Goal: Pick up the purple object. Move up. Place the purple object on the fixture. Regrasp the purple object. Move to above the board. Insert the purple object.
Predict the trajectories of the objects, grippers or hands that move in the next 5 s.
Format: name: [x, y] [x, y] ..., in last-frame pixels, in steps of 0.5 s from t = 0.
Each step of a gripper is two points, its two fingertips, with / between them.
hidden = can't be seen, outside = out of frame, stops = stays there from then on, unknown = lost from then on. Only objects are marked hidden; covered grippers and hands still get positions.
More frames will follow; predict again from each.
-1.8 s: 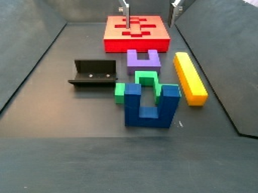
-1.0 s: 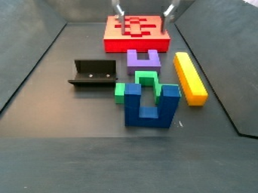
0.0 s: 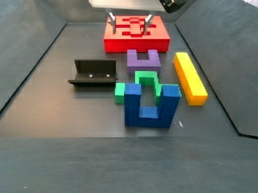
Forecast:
gripper: [114, 31]/[142, 33] [118, 39]/[144, 40] [120, 39]/[145, 40] [118, 41]/[143, 42] [114, 44]/[138, 45] [115, 49]/[139, 49] [116, 54]/[139, 53] [120, 55]/[143, 54] [127, 55]/[137, 55] stops

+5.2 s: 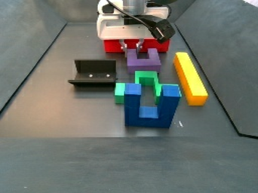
purple U-shaped block: [144, 61] [143, 53] [138, 43] [125, 33] [111, 22] [98, 13] [91, 16] [89, 33] [88, 49] [87, 57] [88, 59]
gripper: [125, 55]/[136, 55] [125, 44]/[136, 44] [118, 36]/[129, 37] [104, 20]/[117, 21] outside/[104, 2] outside outside [66, 19]/[81, 19] [66, 34]/[80, 34] [66, 44]/[79, 44] [67, 47]/[81, 46]

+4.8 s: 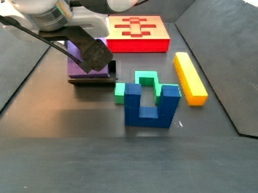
gripper: [67, 47]/[80, 46] [67, 46]/[81, 46] [68, 46]/[82, 46] [70, 46]/[83, 47] [65, 47]/[89, 49] [53, 36]/[86, 38] [34, 11]/[72, 12] [29, 12]/[67, 8] [26, 15]/[65, 8] [25, 16]/[64, 9] [27, 16]/[63, 8]

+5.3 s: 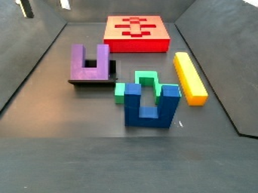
gripper: [28, 15]/[63, 8] [30, 19]/[64, 13] [40, 32]/[74, 26] [55, 42]/[88, 38] [63, 45]/[95, 42] [65, 42]/[96, 41] [66, 44]/[95, 43] [67, 46]/[95, 45] [67, 47]/[95, 45] [66, 44]/[94, 43] [66, 45]/[93, 43]

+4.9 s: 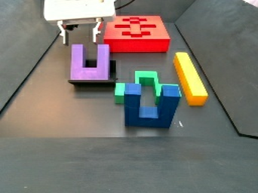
purple U-shaped block: [90, 63] [90, 63] [90, 63] [90, 63] [90, 63] [91, 61] [93, 59] [91, 60] [92, 60] hidden hidden
gripper: [66, 44]/[93, 42] [65, 48]/[93, 47] [66, 53]/[94, 52] [64, 53]/[92, 51] [64, 54]/[92, 52] [71, 52]/[84, 52] [73, 50]/[86, 49] [72, 50]/[85, 50] [66, 31]/[80, 31] outside outside

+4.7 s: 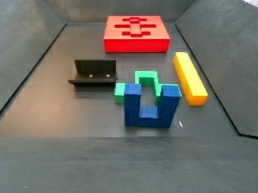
purple U-shaped block: hidden hidden hidden hidden hidden hidden hidden [135, 1] [133, 2] [132, 4] [133, 8]

